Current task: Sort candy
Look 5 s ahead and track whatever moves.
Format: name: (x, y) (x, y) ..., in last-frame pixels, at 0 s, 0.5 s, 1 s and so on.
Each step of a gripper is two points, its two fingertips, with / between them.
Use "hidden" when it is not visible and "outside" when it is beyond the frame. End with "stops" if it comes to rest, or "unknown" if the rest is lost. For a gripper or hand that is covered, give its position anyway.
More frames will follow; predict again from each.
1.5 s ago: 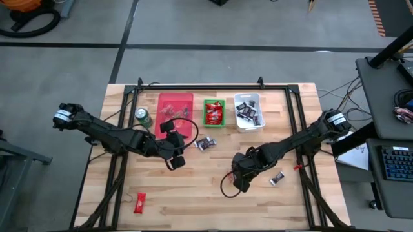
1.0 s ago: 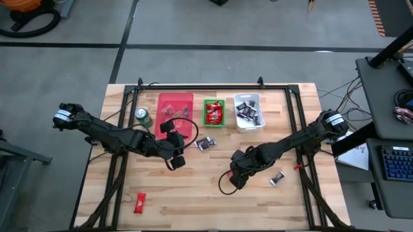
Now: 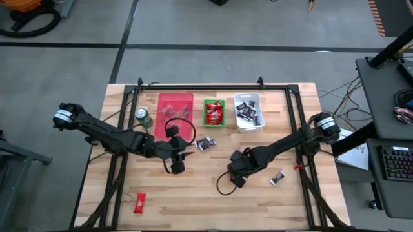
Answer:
pink candy in clear wrapper: hidden hidden hidden (203, 170) (200, 162) (197, 153) (196, 148) hidden hidden hidden (168, 131)
robot's left gripper: (193, 145)/(194, 151) (196, 151)/(196, 157) (201, 164)/(200, 170) (205, 171)/(203, 177) (205, 171)/(205, 174) (204, 168)/(204, 168) (180, 128)/(180, 128) (167, 113)/(168, 114) (170, 125)/(172, 128) (175, 154)/(177, 157) (149, 195)/(152, 197)
robot's right gripper: (243, 171)/(243, 171) (223, 162)/(223, 162) (202, 166)/(202, 166) (205, 170)/(205, 170) (206, 169)/(206, 169) (206, 166)/(206, 165) (209, 144)/(211, 138) (208, 147)/(211, 140) (208, 147)/(210, 140) (208, 147)/(210, 140) (206, 151)/(208, 144)

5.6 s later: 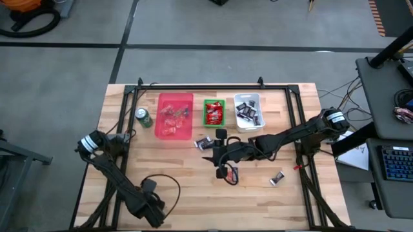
red candy bar: hidden hidden hidden hidden (192, 187) (194, 180) (196, 177) (200, 175) (203, 174) (205, 163) (208, 136)
robot's left gripper: (137, 199)/(142, 202) (137, 199)/(144, 202) (136, 198)/(143, 201) (154, 200)/(155, 201) (189, 190)/(190, 191) (196, 181)/(196, 181) (197, 180)/(197, 180) (199, 176)/(199, 176) (202, 176)/(202, 176) (202, 170)/(202, 173) (189, 154)/(191, 160)
robot's right gripper: (203, 156)/(203, 149) (203, 157)/(203, 149) (203, 157)/(203, 150) (206, 157)/(206, 150) (209, 170)/(207, 163) (212, 172)/(209, 165) (211, 172)/(210, 165) (206, 175)/(204, 168) (204, 175)/(203, 170) (203, 170)/(203, 170) (209, 126)/(209, 125)

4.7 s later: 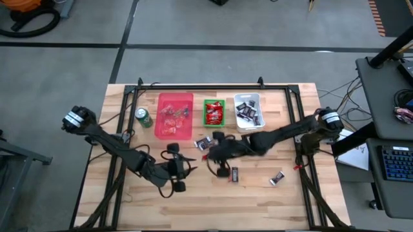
red candy bar: (206, 157) (209, 123) (211, 110) stops
robot's left gripper: (197, 161)/(198, 167) (189, 153)/(190, 159) (189, 153)/(190, 159) (189, 153)/(190, 159) (189, 153)/(190, 160) (192, 157)/(193, 163) (198, 158)/(200, 164) (202, 148)/(205, 154) (202, 146)/(205, 150) (205, 152)/(205, 152) (209, 156)/(209, 156)
robot's right gripper: (205, 158)/(205, 157) (211, 113)/(211, 113) (208, 116)/(210, 114) (207, 110)/(210, 106) (208, 109)/(211, 104) (216, 131)/(217, 126) (229, 163)/(230, 157) (237, 170)/(237, 163) (239, 161)/(240, 155) (230, 157)/(231, 151) (216, 153)/(217, 147)

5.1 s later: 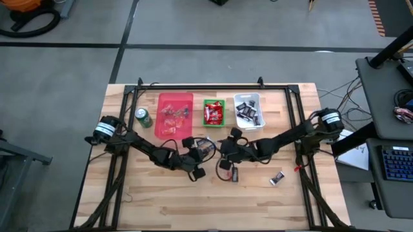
dark chocolate bar with silver ends: (206, 147) (206, 148) (207, 149) (207, 151) (206, 154) (205, 155) (204, 156) (204, 156) (203, 155) (202, 153) (201, 148)
robot's left gripper: (208, 154)/(208, 154) (205, 151)/(205, 151) (205, 151)/(205, 151) (202, 154)/(202, 154) (202, 156)/(202, 156) (199, 160)/(199, 160) (195, 160)/(195, 160) (192, 160)/(192, 160) stops
robot's right gripper: (215, 148)/(218, 143) (209, 149)/(212, 144) (210, 148)/(212, 144) (212, 147)/(214, 143) (213, 148)/(215, 143) (211, 158)/(210, 153) (208, 157)/(207, 152) (206, 156)/(206, 151) (205, 155)/(204, 151) (204, 154)/(204, 153) (204, 149)/(204, 149)

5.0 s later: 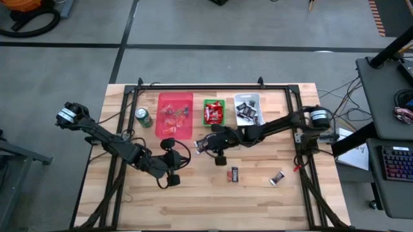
dark chocolate bar with silver ends: (201, 148) (237, 105) (245, 108) stops
dark chocolate bar with silver ends: (202, 141) (202, 141) (202, 141) (202, 141) (202, 141) (202, 141) (202, 141) (204, 143) (206, 151) (207, 162) (208, 162)
robot's left gripper: (190, 160)/(190, 160) (190, 160)/(190, 160) (190, 159)/(190, 159) (191, 154)/(191, 154) (198, 151)/(198, 151) (207, 148)/(207, 148) (205, 140)/(205, 141) (204, 140)/(204, 141) (207, 154)/(207, 155) (206, 165)/(206, 166) (205, 158)/(203, 165)
robot's right gripper: (204, 149)/(204, 149) (238, 108)/(238, 108) (245, 100)/(246, 99) (240, 106)/(243, 102) (236, 127)/(238, 123) (236, 139)/(237, 135) (236, 140)/(237, 136) stops

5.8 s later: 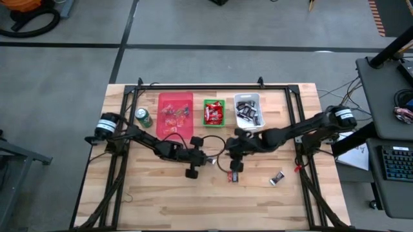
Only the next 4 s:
dark chocolate bar with silver ends: (210, 160) (218, 162) (220, 162) (221, 162) hidden hidden (246, 112) hidden (247, 112)
robot's left gripper: (206, 159)/(206, 159) (214, 162)/(214, 162) (218, 163)/(218, 163) (218, 163)/(218, 164) (211, 157)/(211, 162) (198, 147)/(199, 152) (199, 147)/(200, 152) (199, 149)/(201, 155) (203, 156)/(204, 161)
robot's right gripper: (226, 154)/(226, 150) (220, 165)/(220, 161) (220, 166)/(220, 160) (218, 165)/(218, 164) (224, 156)/(224, 155) (241, 114)/(242, 114) (249, 105)/(251, 102) (241, 116)/(244, 112) (238, 151)/(240, 147)

